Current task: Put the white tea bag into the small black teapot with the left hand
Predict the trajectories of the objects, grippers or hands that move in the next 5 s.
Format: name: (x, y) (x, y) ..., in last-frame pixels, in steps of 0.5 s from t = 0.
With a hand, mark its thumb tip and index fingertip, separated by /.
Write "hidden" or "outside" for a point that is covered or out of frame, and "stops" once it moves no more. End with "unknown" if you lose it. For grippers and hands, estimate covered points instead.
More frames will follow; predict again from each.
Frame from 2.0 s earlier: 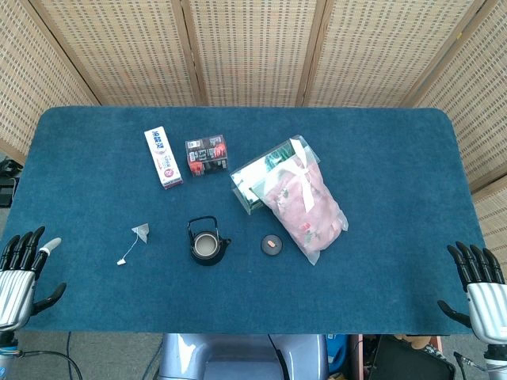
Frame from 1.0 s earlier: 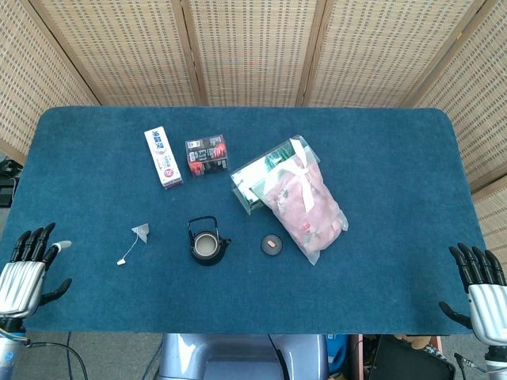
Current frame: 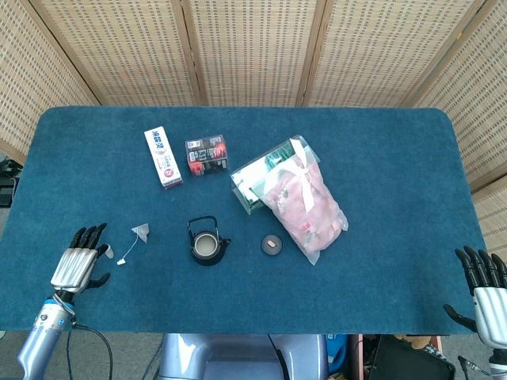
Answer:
white tea bag: (140, 234) (140, 234) (140, 234) (140, 234) (140, 234) (140, 234) (143, 234) (150, 241) (166, 250) (182, 244) (189, 234)
left robot hand: (109, 275)/(111, 256) (116, 268)/(119, 258) (118, 269)/(120, 260) (120, 268)/(121, 260) (121, 264)/(122, 261) (122, 262)/(124, 260) (124, 251)/(126, 249) (128, 239)/(130, 237) (146, 231)/(149, 229) (170, 225)/(172, 222) (185, 225)/(187, 222)
right robot hand: (445, 306)/(456, 250) (448, 307)/(459, 252) (449, 308)/(462, 253) (451, 310)/(463, 254) (452, 310)/(465, 255) (449, 309)/(463, 253) (450, 309)/(463, 254) (449, 309)/(462, 254) (450, 310)/(463, 255) (451, 312)/(465, 257) (452, 313)/(467, 258)

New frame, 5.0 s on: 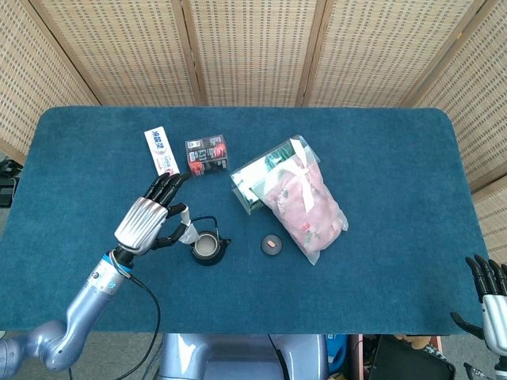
white tea bag: (189, 234) (190, 234) (215, 238) (205, 241) stops
left robot hand: (185, 225)/(187, 222) (192, 222)/(194, 219) (201, 228)/(204, 225) (189, 233)/(192, 231) (177, 249)/(180, 247) (166, 270)/(167, 268) (156, 274)/(172, 250) (158, 261)/(178, 238) (171, 260)/(194, 244) (177, 260)/(198, 244) (182, 255)/(202, 241)

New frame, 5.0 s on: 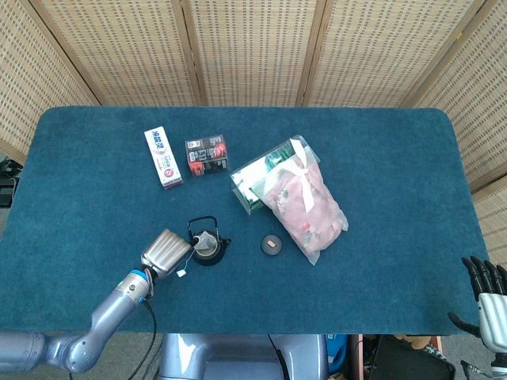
left robot hand: (182, 255)/(202, 241) (188, 258)/(204, 243) (189, 261)/(206, 247) (188, 260)/(206, 244) (189, 259)/(206, 244) (190, 261)/(208, 245) (188, 262)/(208, 241) (162, 247)/(184, 220) (80, 250)/(95, 216) (81, 282)/(67, 230) (82, 285)/(69, 234)
right robot hand: (449, 313)/(463, 258) (452, 314)/(466, 260) (452, 315)/(466, 260) (452, 315)/(467, 260) (452, 315)/(467, 260) (452, 315)/(467, 260) (452, 314)/(467, 259) (448, 310)/(462, 255) (436, 305)/(447, 250) (430, 304)/(438, 249) (431, 306)/(438, 251)

